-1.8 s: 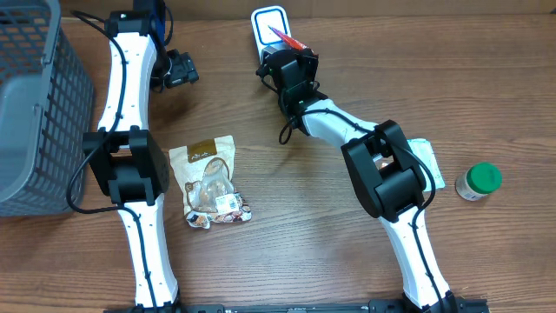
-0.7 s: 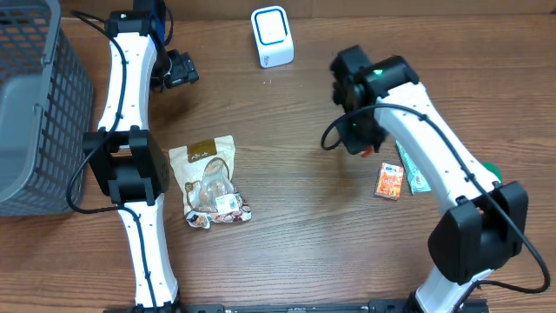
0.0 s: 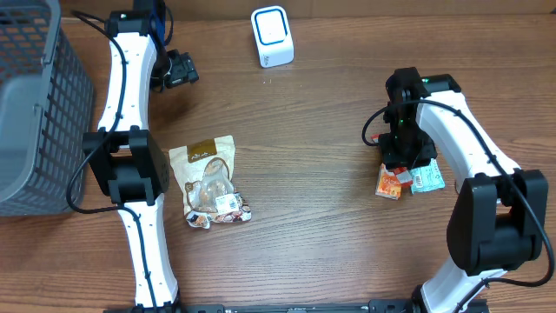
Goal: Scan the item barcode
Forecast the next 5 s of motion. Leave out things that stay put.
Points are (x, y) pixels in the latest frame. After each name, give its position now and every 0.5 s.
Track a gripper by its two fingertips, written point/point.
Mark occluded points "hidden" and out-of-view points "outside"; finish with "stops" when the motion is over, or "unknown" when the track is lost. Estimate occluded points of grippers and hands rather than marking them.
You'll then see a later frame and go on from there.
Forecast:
beige and brown snack pouch: (208, 182) (208, 182) (208, 182) (211, 181) (213, 180) (215, 179) (226, 175) (256, 166) (281, 160) stops
robot's right gripper: (391, 170)/(407, 168) (334, 133)/(348, 134) (237, 151)/(252, 145) (200, 167)/(217, 158) (215, 178)/(234, 168) (222, 170)/(242, 161) (224, 175)/(243, 165) (279, 157)/(302, 152) (318, 156)/(337, 157) (305, 186)/(322, 186) (295, 199)/(316, 199)

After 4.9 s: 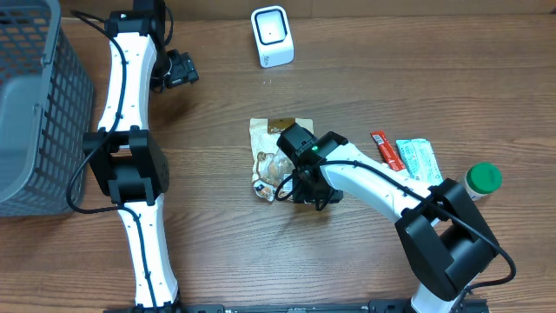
beige and brown snack pouch: (281, 160) (276, 159) (274, 158) (274, 158) (267, 155) (265, 155) (267, 156) (269, 157) (278, 162) (288, 167) (290, 168)
robot's right gripper: (304, 199)/(324, 198) (236, 192)/(258, 192) (267, 190)/(273, 191) (295, 185)/(297, 186) (248, 192)/(252, 194) (229, 193)/(249, 189) (262, 143)/(290, 132) (269, 157)/(294, 145) (293, 165)/(314, 159) (298, 162)/(326, 157) (300, 164)/(324, 159)

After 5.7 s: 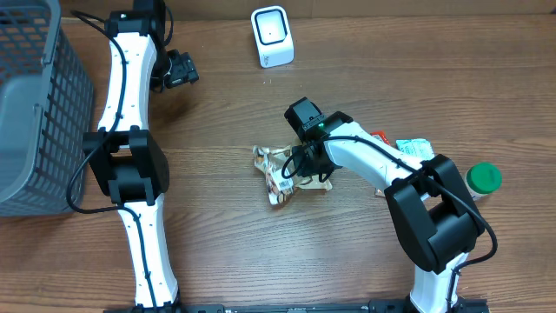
beige and brown snack pouch: (292, 170) (284, 146) (277, 122) (265, 88) (240, 26) (227, 2) (224, 0) hidden (282, 2) (277, 6) (268, 14)
robot's right gripper: (309, 170)/(317, 169) (305, 148)/(309, 147) (299, 128)/(304, 127) (292, 83)/(298, 81) (273, 11)/(279, 6) outside outside outside outside (269, 19)/(272, 15) (269, 28)/(272, 24)

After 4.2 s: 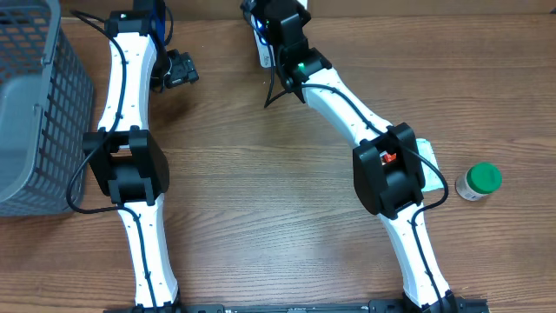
beige and brown snack pouch: (282, 2) (273, 9) (263, 17) (255, 22) (248, 27) (296, 109) (311, 138) (315, 149) (318, 160) stops
robot's right gripper: (276, 1)/outside (271, 27)/(274, 22) (261, 31)/(265, 27) (257, 36)/(261, 32) (267, 28)/(272, 24) (318, 111)/(322, 108) (327, 136)/(334, 131) (321, 150)/(344, 138) (311, 132)/(348, 118) (312, 123)/(350, 111) (312, 123)/(350, 111)

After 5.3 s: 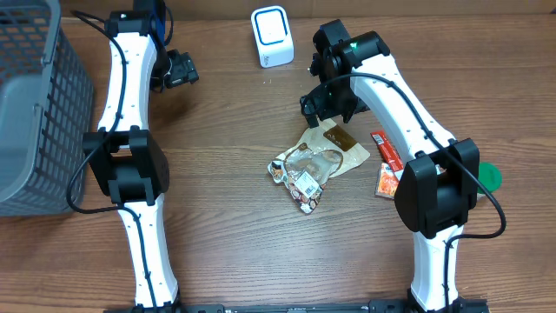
robot's right gripper: (312, 123)/(350, 111) (311, 123)/(350, 111) (311, 123)/(350, 111) (311, 123)/(350, 111) (310, 118)/(349, 105) (319, 62)/(371, 42) (373, 82)/(440, 54) (413, 148)/(478, 128) (399, 166)/(454, 150) (389, 175)/(440, 161) (378, 182)/(422, 171)

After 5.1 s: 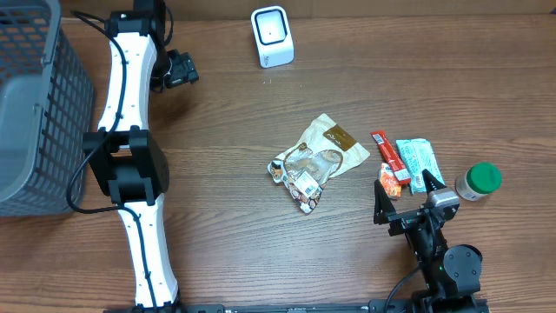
robot's left gripper: (151, 97)/(188, 82) (151, 97)/(188, 82) (151, 97)/(188, 82) (150, 94)/(188, 80) (98, 41)/(148, 17) (112, 160)/(162, 138) (145, 249)/(186, 230) (149, 207)/(187, 188) (160, 209)/(194, 194) (157, 210)/(193, 196) (141, 188)/(186, 183)

